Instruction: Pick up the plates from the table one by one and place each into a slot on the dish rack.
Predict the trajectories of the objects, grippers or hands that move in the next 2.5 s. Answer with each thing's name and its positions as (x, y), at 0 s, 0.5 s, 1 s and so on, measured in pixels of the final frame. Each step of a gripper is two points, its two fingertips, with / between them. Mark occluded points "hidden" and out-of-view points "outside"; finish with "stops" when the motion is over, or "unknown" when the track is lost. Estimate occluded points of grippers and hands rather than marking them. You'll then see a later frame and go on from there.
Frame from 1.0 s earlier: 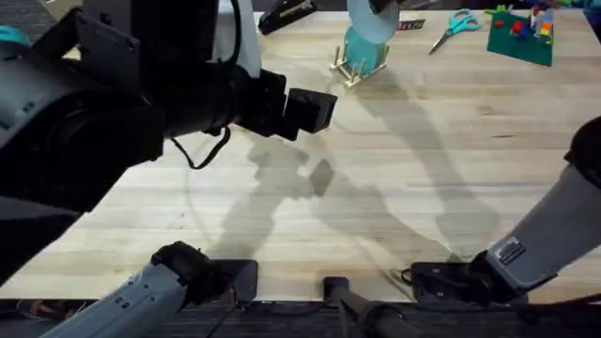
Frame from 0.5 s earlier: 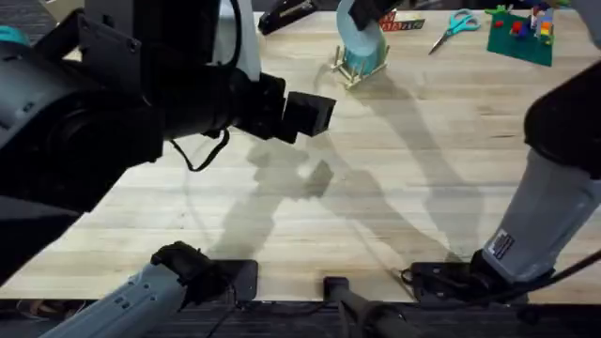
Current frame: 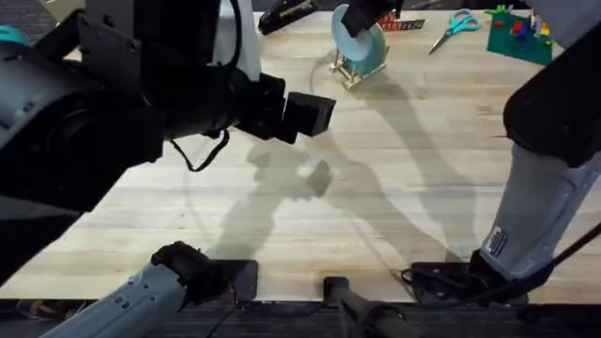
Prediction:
light blue plate: (352, 33) (353, 37) (352, 44) (352, 48) stops
robot's right gripper: (357, 31)/(357, 31) (358, 31)/(358, 31) (355, 42)/(356, 42) (353, 44)/(358, 41) (355, 42)/(365, 35) (375, 2)/outside

